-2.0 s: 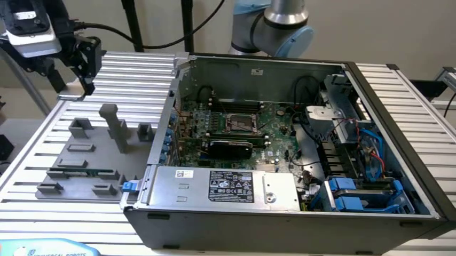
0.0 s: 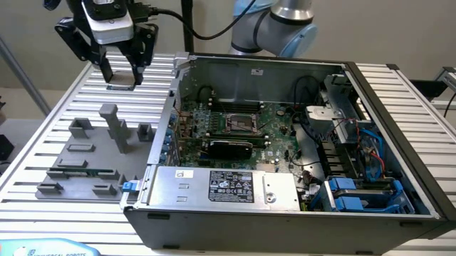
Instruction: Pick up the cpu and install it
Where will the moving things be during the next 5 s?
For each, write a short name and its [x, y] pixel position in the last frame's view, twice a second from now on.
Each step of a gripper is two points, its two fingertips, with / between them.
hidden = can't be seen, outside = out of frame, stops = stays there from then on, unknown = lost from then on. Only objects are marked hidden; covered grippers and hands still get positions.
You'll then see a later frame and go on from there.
silver square CPU: [122, 81] [136, 81] [150, 81] [163, 81] [177, 82] [190, 83] [203, 85] [215, 86] [224, 86] [230, 86] [235, 85]
gripper: [138, 83]/[112, 81] [151, 83]/[125, 81] [164, 83]/[138, 81] [177, 83]/[151, 81] [190, 84]/[165, 82] [203, 85]/[178, 84] [215, 87]/[191, 85] [227, 88]/[203, 87] [236, 89]/[213, 87] [242, 88]/[220, 87] [246, 88]/[224, 86]

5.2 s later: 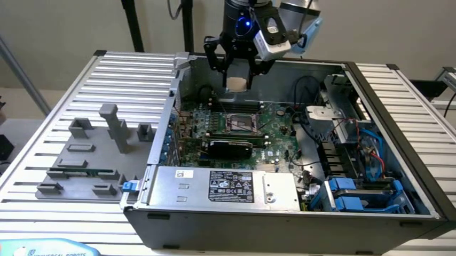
silver square CPU: [237, 85] [240, 84] [243, 82] [245, 82] [246, 83] stops
gripper: [247, 87]/[226, 86] [250, 86]/[230, 85] [252, 85]/[233, 84] [255, 84]/[237, 83] [257, 86]/[239, 85] stops

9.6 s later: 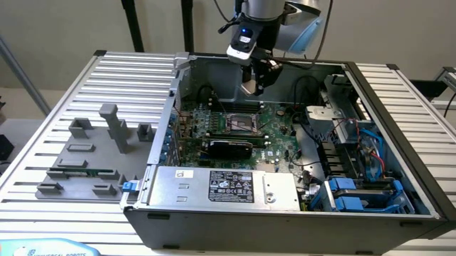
silver square CPU: [251, 88] [251, 89] [252, 89] [252, 90] [252, 91] [252, 92] [252, 94] [250, 96] [248, 98] [247, 100] [246, 102]
gripper: [258, 94]/[247, 84] [258, 95]/[248, 84] [257, 96]/[249, 84] [257, 97]/[250, 85] [256, 98]/[252, 86] [255, 100]/[252, 88] [254, 101]/[252, 89] [251, 103]/[249, 91] [249, 105]/[247, 93] [248, 108]/[246, 95] [247, 110]/[245, 98]

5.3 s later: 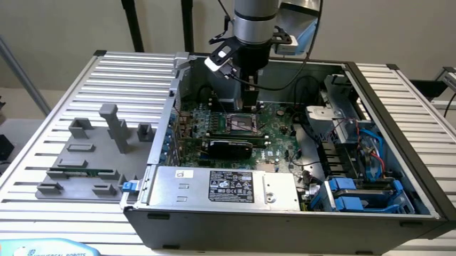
silver square CPU: [245, 104] [244, 106] [243, 107] [243, 110] [242, 112] [242, 114] [242, 117] [242, 119] stops
gripper: [246, 112]/[245, 99] [246, 113]/[245, 101] [245, 115]/[244, 103] [244, 117]/[243, 105] [244, 120]/[243, 108] [244, 122]/[243, 110] [243, 125]/[242, 113] [243, 126]/[242, 114] stops

